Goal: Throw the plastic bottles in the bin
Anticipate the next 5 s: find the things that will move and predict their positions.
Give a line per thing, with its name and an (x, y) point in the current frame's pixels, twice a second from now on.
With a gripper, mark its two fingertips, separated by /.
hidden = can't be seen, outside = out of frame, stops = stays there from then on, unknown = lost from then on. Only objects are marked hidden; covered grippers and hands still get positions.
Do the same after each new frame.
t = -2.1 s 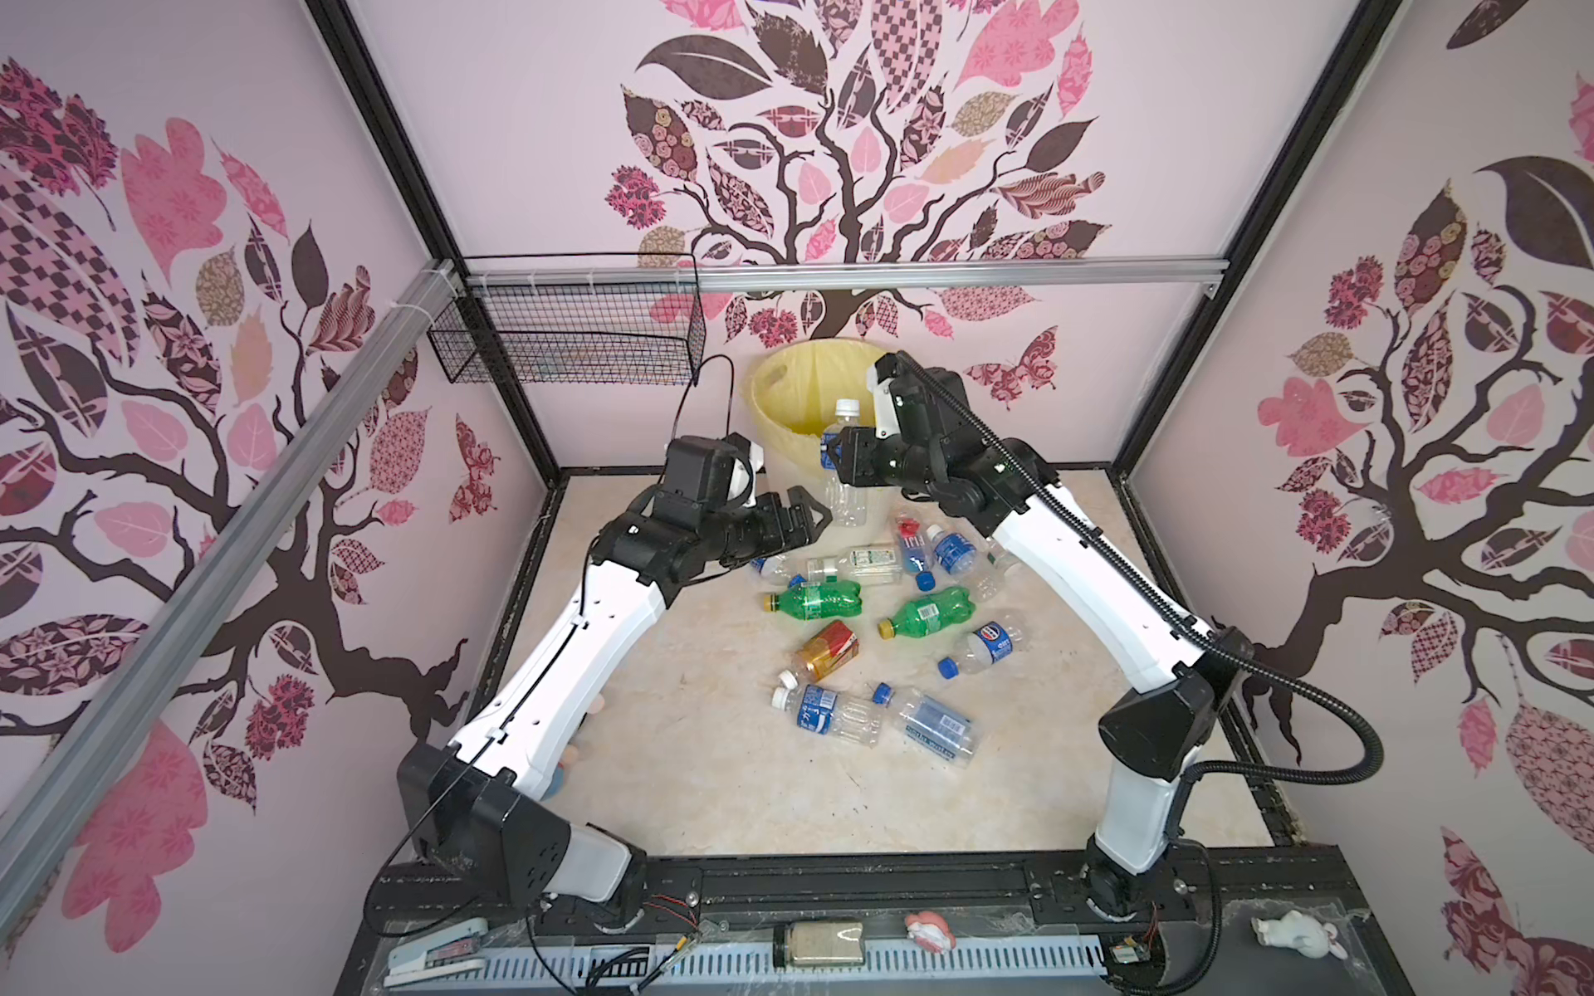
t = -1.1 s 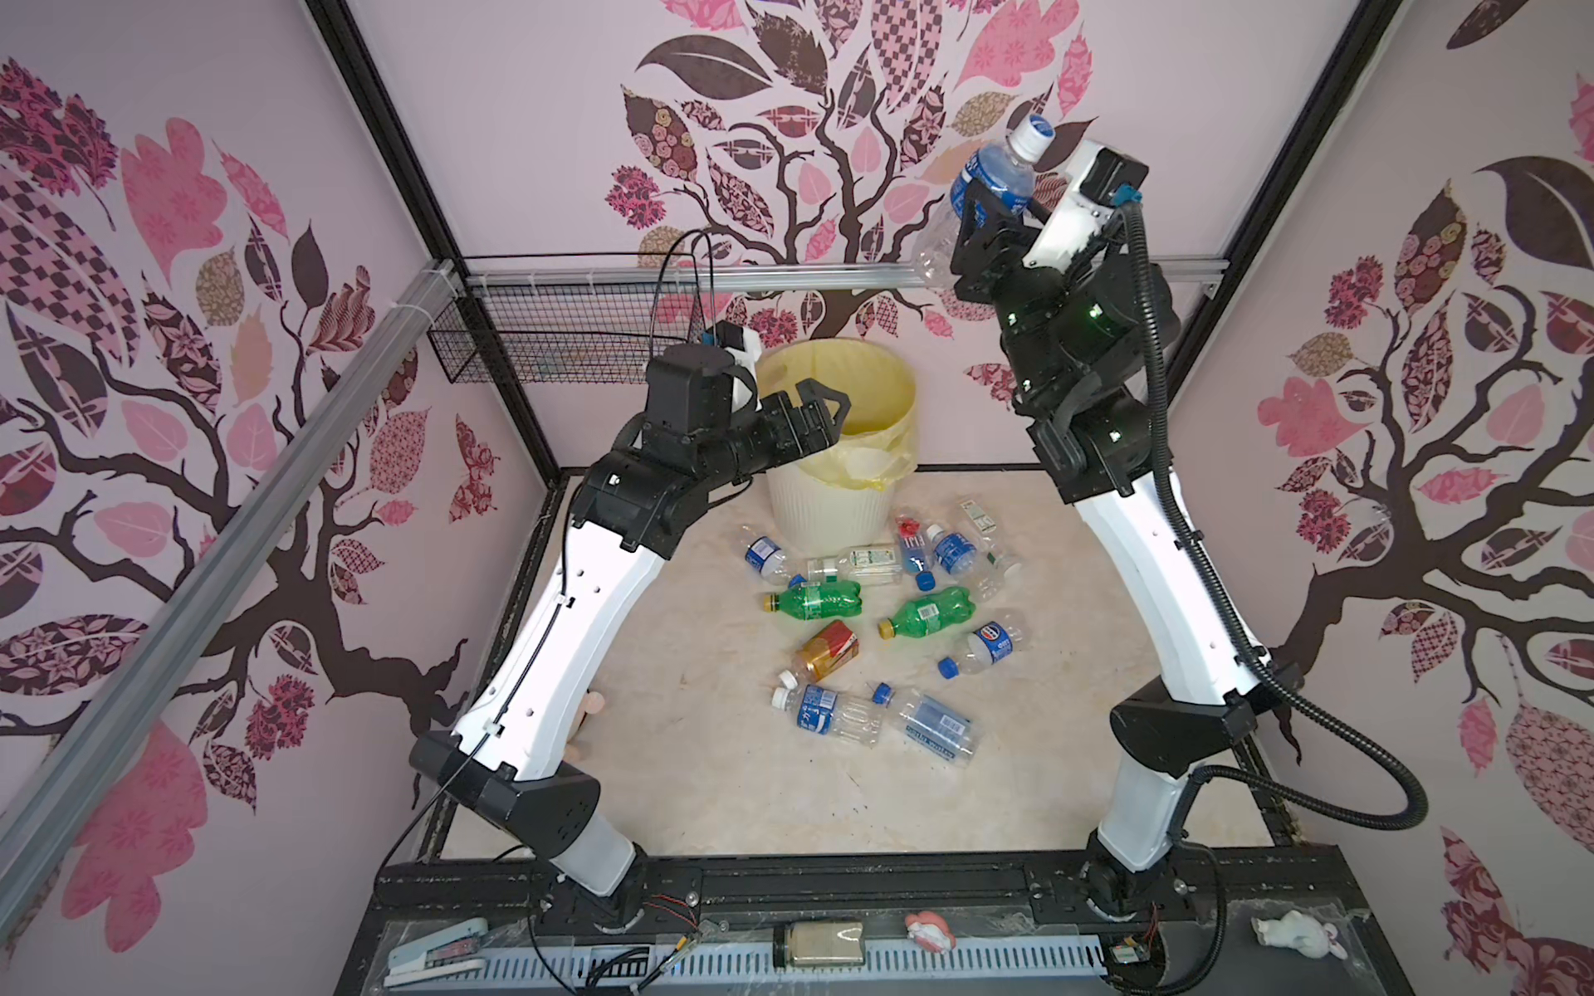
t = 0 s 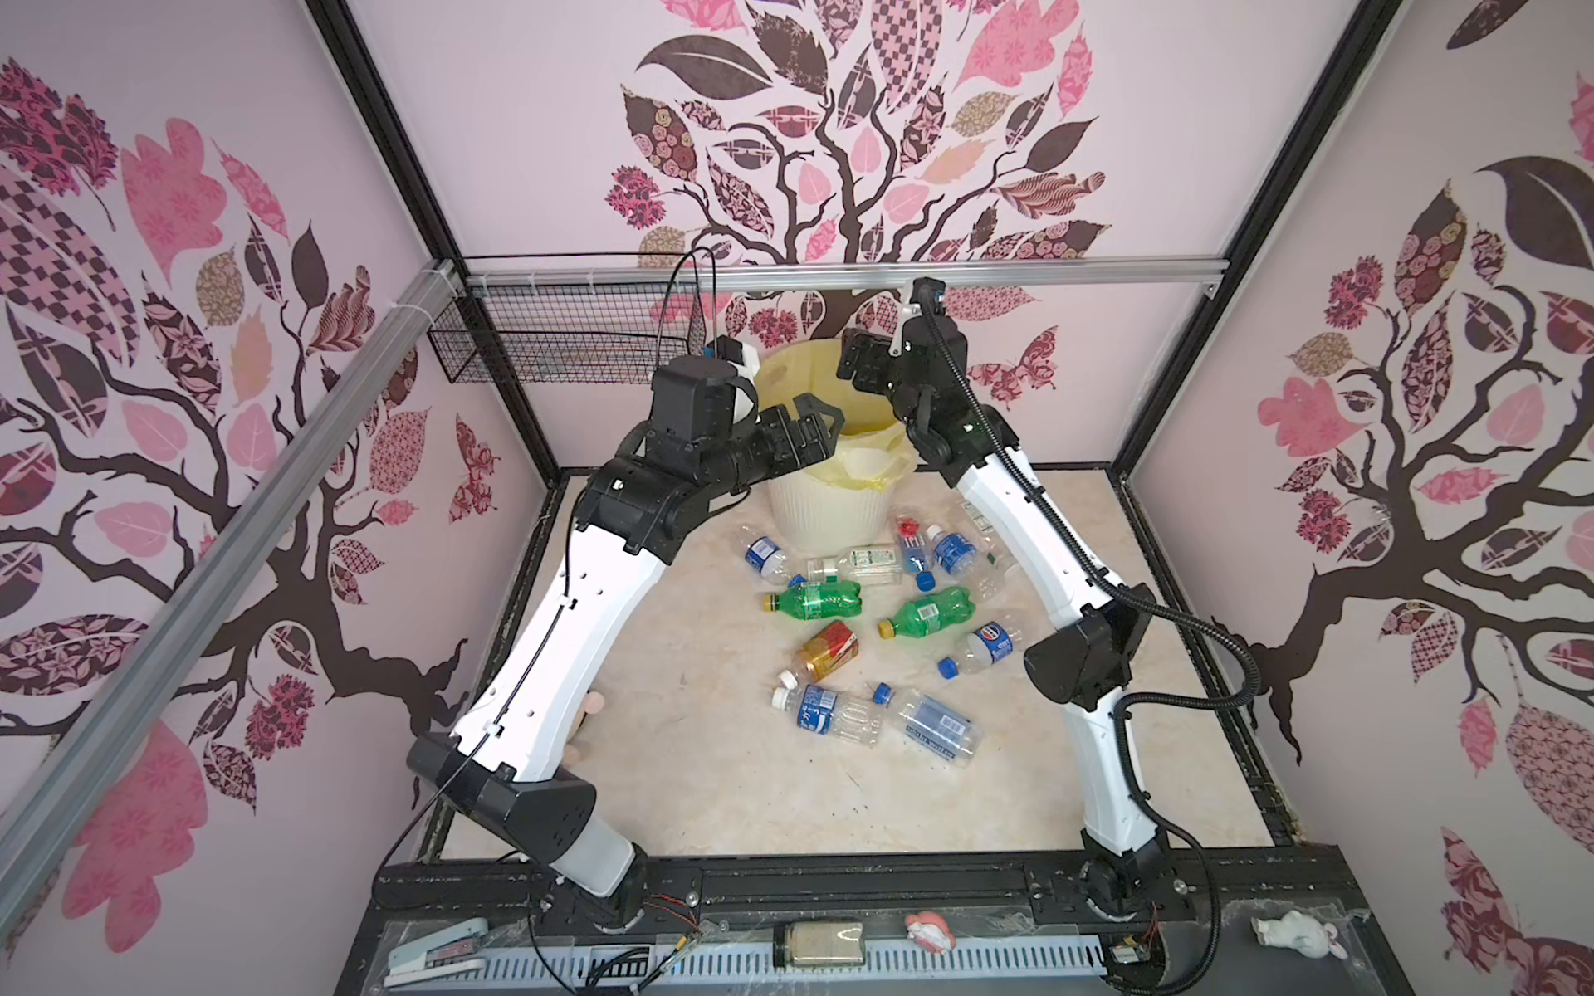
clear Pepsi bottle with blue cap: (984, 647) (984, 647) (984, 647) (984, 647) (984, 647) (984, 647) (984, 647) (985, 649) (988, 654) (994, 635) (994, 593)
robot's left gripper: (781, 440)/(840, 417) (772, 451)/(831, 428) (785, 474)/(842, 453) (839, 533)/(897, 527) (842, 566)/(899, 561) stops
robot's right gripper: (846, 331)/(902, 342) (855, 332)/(918, 345) (927, 388)/(993, 404) (997, 488)/(1057, 510) (961, 564)/(1016, 590) (931, 584)/(983, 614) (952, 594)/(1006, 623) (969, 615)/(1023, 644) (979, 634)/(1021, 658) (985, 635)/(1016, 653) (987, 569)/(1017, 586)

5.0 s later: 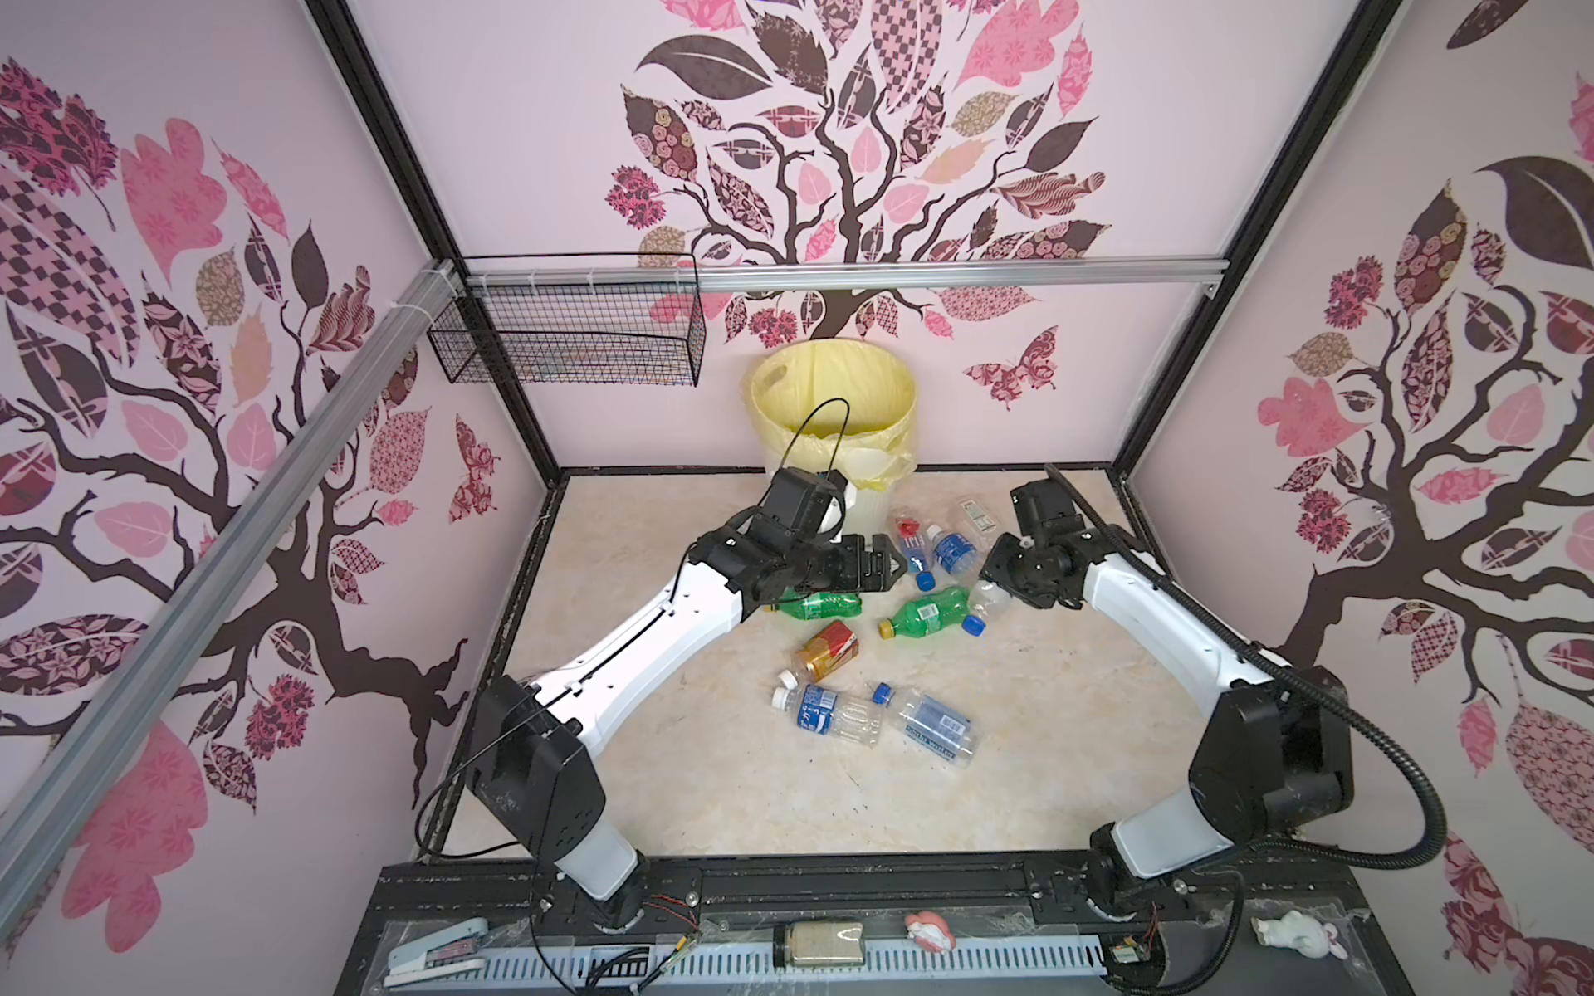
clear Pepsi bottle with blue cap: (994, 593) (967, 543) (942, 525) (934, 517) (932, 509) (909, 464) (834, 355) (803, 268) (823, 308) hidden hidden
robot's left gripper: (849, 571)/(905, 568) (869, 564)/(926, 562) (896, 567)/(942, 568) (914, 555)/(935, 555) (915, 552)/(933, 552) (894, 530)/(913, 530) (825, 419)/(845, 416) (798, 335)/(819, 330) (809, 324)/(830, 319) (806, 385)/(864, 372) (809, 382)/(870, 371)
robot's right gripper: (987, 568)/(1017, 585) (966, 511)/(993, 530) (930, 490)/(956, 509) (927, 490)/(952, 508) (924, 488)/(954, 510) (925, 440)/(973, 473) (927, 395)/(984, 419) (884, 402)/(949, 410) stops

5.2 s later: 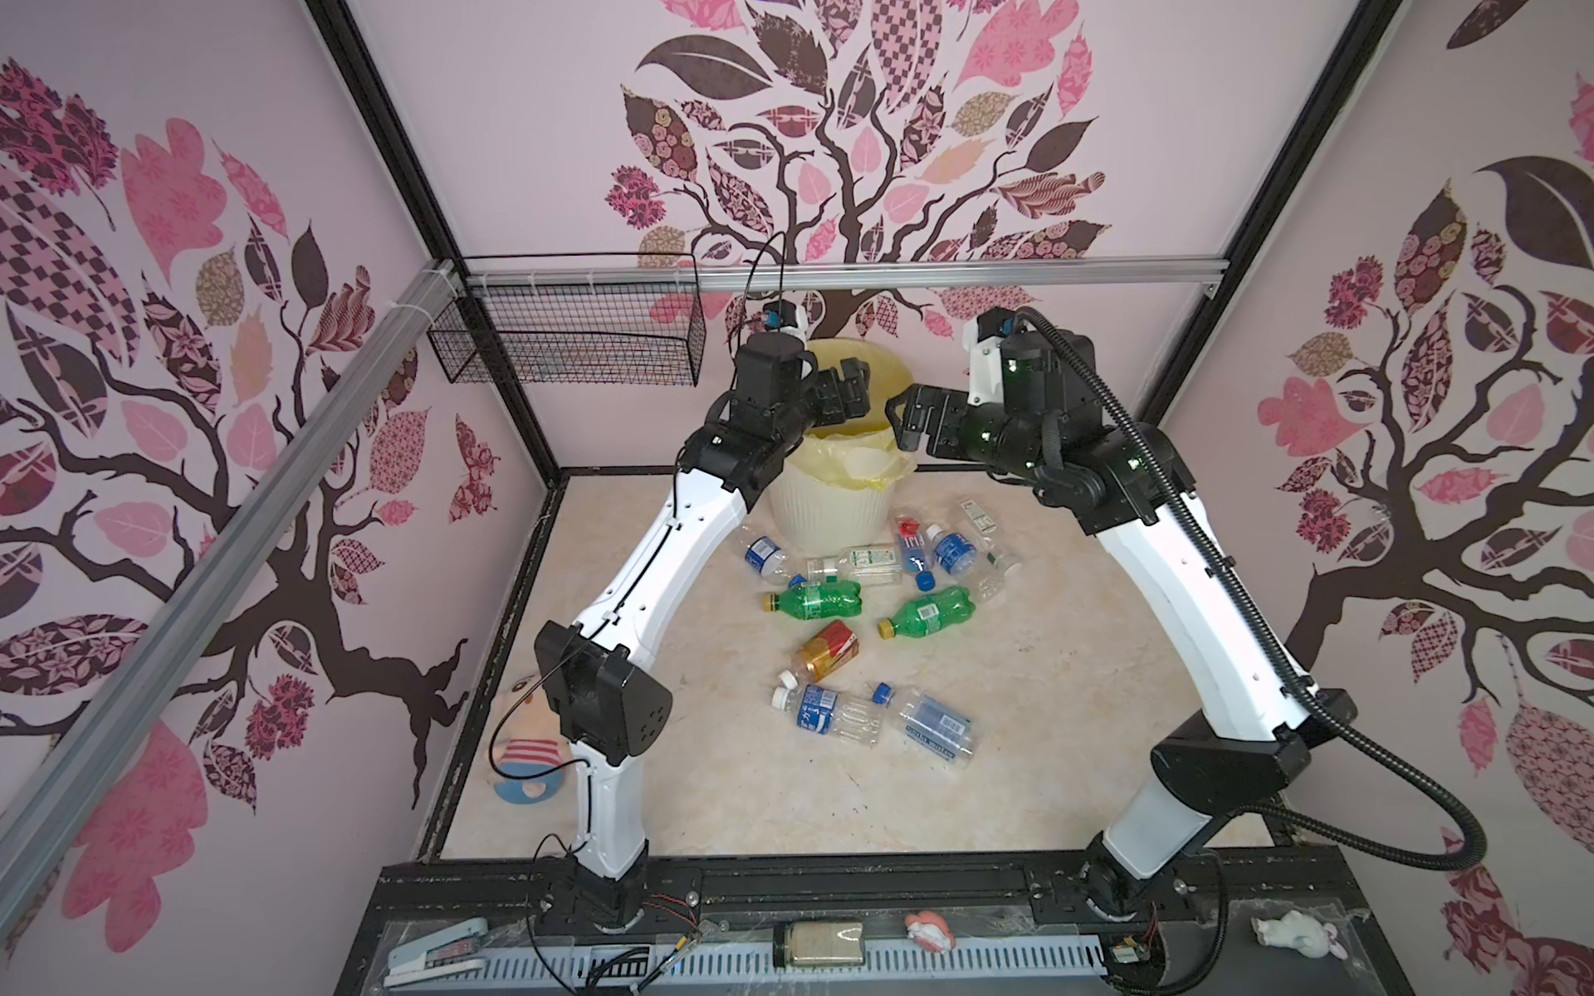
robot's left gripper: (802, 378)/(864, 367) (739, 430)/(796, 408) (691, 506)/(735, 468) (715, 557)/(754, 519) (731, 559)/(765, 523) (740, 565)/(766, 536) (741, 558)/(760, 537) (734, 541)/(751, 521) (728, 532)/(746, 512) (755, 553)/(773, 532) (770, 551)/(787, 530)
robot's right gripper: (888, 406)/(954, 415) (876, 440)/(940, 446) (832, 525)/(895, 517) (824, 567)/(885, 548) (817, 561)/(877, 540) (813, 568)/(871, 544) (813, 567)/(872, 544) (814, 567)/(872, 544) (809, 570)/(867, 549) (786, 572)/(841, 560) (784, 569)/(834, 563)

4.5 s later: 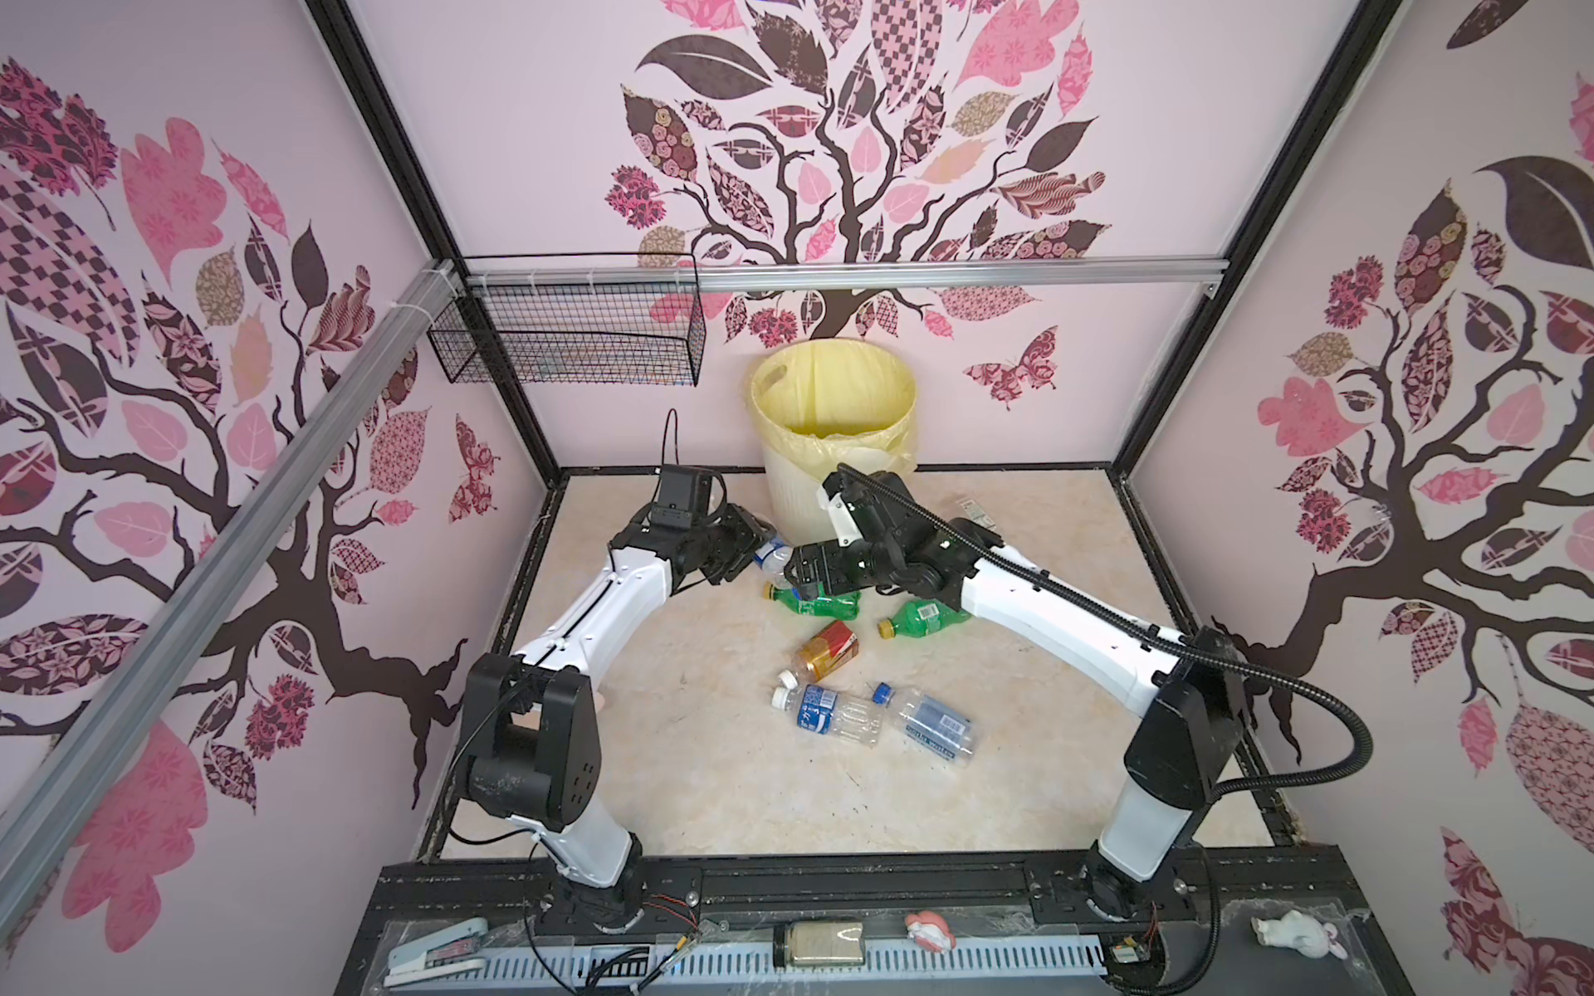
clear bottle with blue cap and blue label: (775, 555) (787, 560) (797, 563) (801, 557) (818, 538) (852, 456) (922, 338) (981, 236) (943, 288) (854, 436) hidden
robot's left gripper: (755, 553)/(773, 532) (770, 551)/(787, 530) (783, 556)/(800, 535) (781, 558)/(806, 527) (764, 535)/(800, 488) (777, 477)/(821, 436) (818, 427)/(877, 405) (836, 389)/(901, 376) (805, 386)/(867, 367) stops
robot's right gripper: (786, 572)/(841, 560) (784, 569)/(834, 563) (785, 577)/(823, 575) (787, 577)/(819, 575) (813, 569)/(846, 568) (834, 503)/(869, 496) (906, 356)/(943, 359) (952, 258)/(993, 265) (911, 264)/(949, 274) (857, 340)/(906, 357) (861, 343)/(911, 360)

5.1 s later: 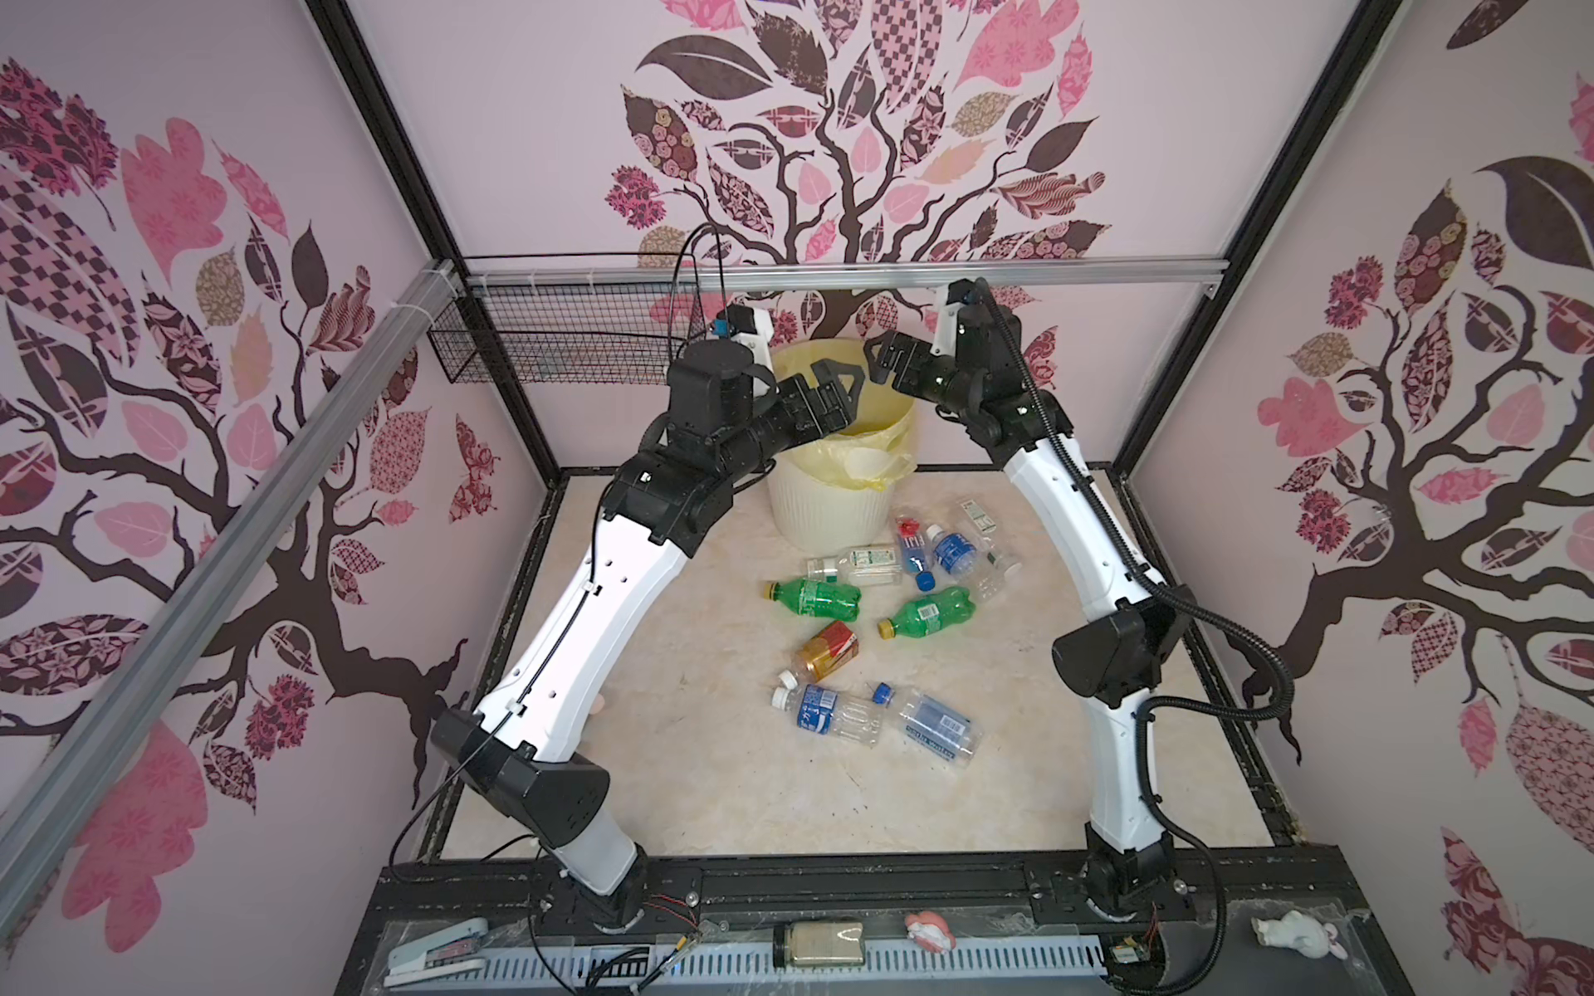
robot's left gripper: (801, 397)/(860, 373) (824, 434)/(879, 407) (861, 501)/(917, 476) (859, 551)/(914, 526) (861, 574)/(918, 550) (850, 586)/(907, 563) stops
robot's right gripper: (866, 344)/(917, 361) (907, 395)/(965, 407) (946, 493)/(1006, 507) (945, 584)/(999, 609) (935, 587)/(983, 618) (927, 599)/(972, 630) (917, 602)/(959, 633) (914, 590)/(955, 621) (914, 599)/(952, 628) (924, 612)/(953, 634) (930, 608)/(960, 629)

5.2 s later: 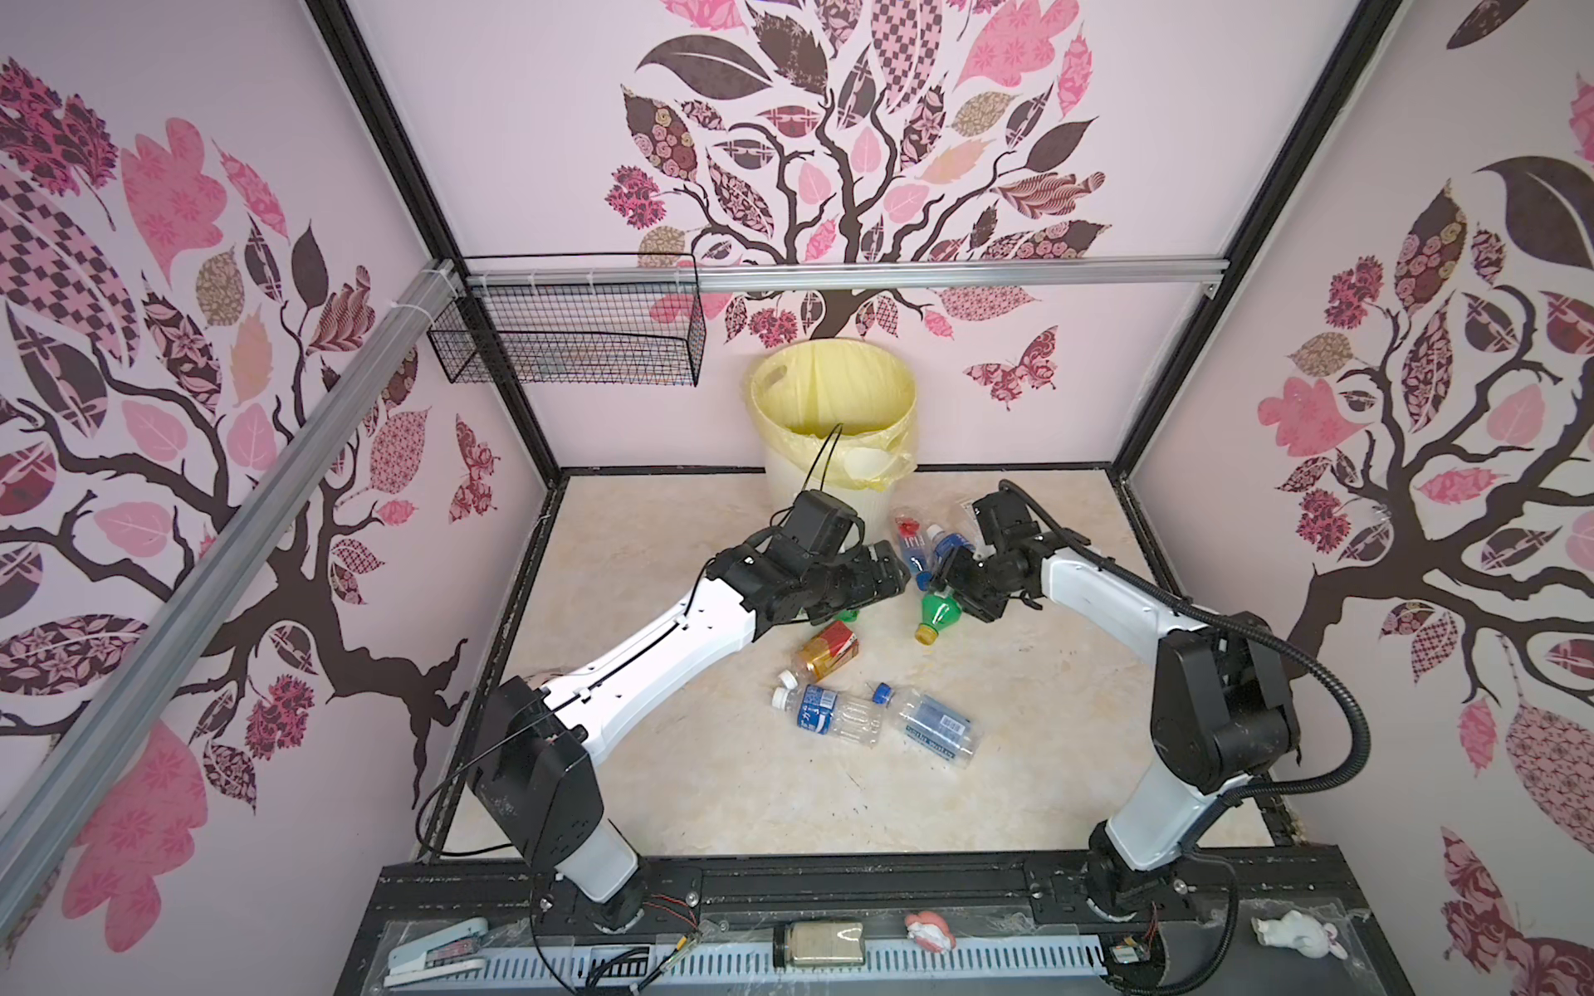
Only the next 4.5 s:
green bottle with yellow cap: (944, 600) (937, 570) (933, 562) (929, 554) (927, 546) (902, 518) (842, 413) (834, 321) (822, 295) (826, 414)
robot's left gripper: (852, 598)/(908, 577) (875, 602)/(926, 584) (897, 595)/(933, 582) (911, 589)/(929, 582) (913, 584)/(930, 578) (881, 569)/(899, 563) (829, 474)/(847, 468) (818, 384)/(838, 379) (789, 311)/(812, 306) (792, 382)/(851, 363)
robot's right gripper: (929, 584)/(958, 605) (919, 547)/(946, 572) (917, 544)/(943, 569) (911, 532)/(936, 556) (912, 515)/(944, 545) (931, 453)/(978, 490) (906, 425)/(968, 437) (875, 433)/(946, 424) stops

